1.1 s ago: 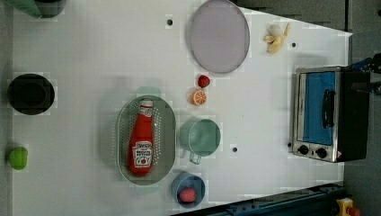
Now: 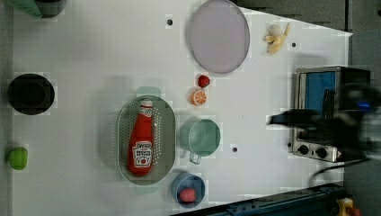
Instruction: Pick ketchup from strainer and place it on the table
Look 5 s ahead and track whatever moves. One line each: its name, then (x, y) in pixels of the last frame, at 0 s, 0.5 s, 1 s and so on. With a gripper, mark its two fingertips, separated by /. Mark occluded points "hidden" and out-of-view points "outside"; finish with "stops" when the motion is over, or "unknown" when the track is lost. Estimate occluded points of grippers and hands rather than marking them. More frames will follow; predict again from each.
red ketchup bottle: (141, 141) (141, 141) (141, 141) (142, 141) (142, 140) (142, 141) (167, 139) (207, 116) (264, 94) (290, 105) (268, 105)
black robot gripper: (268, 122)/(289, 122) (196, 139)/(217, 141) (150, 144)/(172, 147) (134, 147)/(157, 148) (129, 146)/(153, 147) (129, 147)/(151, 148) (153, 145)/(174, 147) (191, 125)/(212, 129) (253, 97)/(272, 102) (281, 104)/(298, 113) (260, 106)/(275, 113)

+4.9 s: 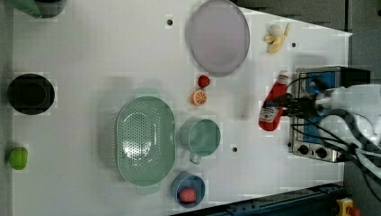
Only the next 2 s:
red ketchup bottle: (273, 103) (253, 110) (247, 112) stops
black robot gripper: (264, 104)/(280, 111) (245, 110)/(260, 118) (258, 106)/(276, 118) (299, 92)/(319, 109) outside

